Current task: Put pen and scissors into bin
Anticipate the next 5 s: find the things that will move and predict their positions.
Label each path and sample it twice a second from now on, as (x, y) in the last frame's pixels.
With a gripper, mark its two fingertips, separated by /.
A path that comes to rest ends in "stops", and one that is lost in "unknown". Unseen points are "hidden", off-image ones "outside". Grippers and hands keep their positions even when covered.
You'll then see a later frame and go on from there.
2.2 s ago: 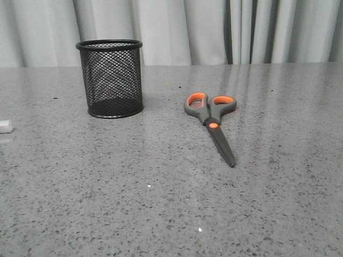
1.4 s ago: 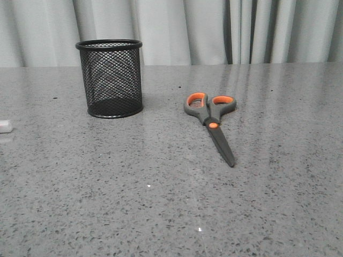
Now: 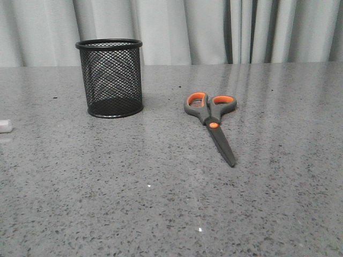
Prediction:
pink pen with translucent cap: (5, 126) (5, 126) (5, 126) (5, 126) (5, 126) (4, 73) hidden hidden (121, 31) (113, 56) (96, 61)
robot's left gripper: outside outside outside outside (5, 148)/outside (21, 152)/(18, 156) outside outside (148, 11)/(151, 9) (139, 8)/outside outside

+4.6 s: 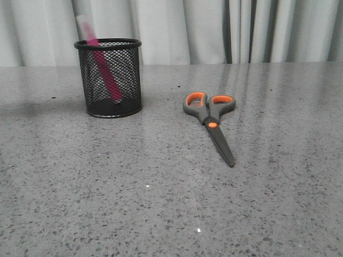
grey and orange scissors: (212, 120) (212, 120) (212, 120) (212, 120) (205, 118) (223, 106) hidden (110, 12) (107, 22) (104, 36) (102, 46)
robot's right gripper: outside outside (211, 54)/(245, 51) (194, 121)/(231, 117) (187, 121)/(218, 116) (201, 116)/(215, 112) outside outside outside (96, 24)/(109, 25) (88, 22)/(117, 25)

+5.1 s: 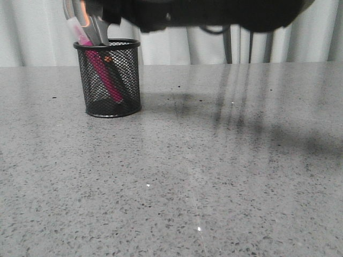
robot's right gripper: (86, 7)/(116, 11) outside stops

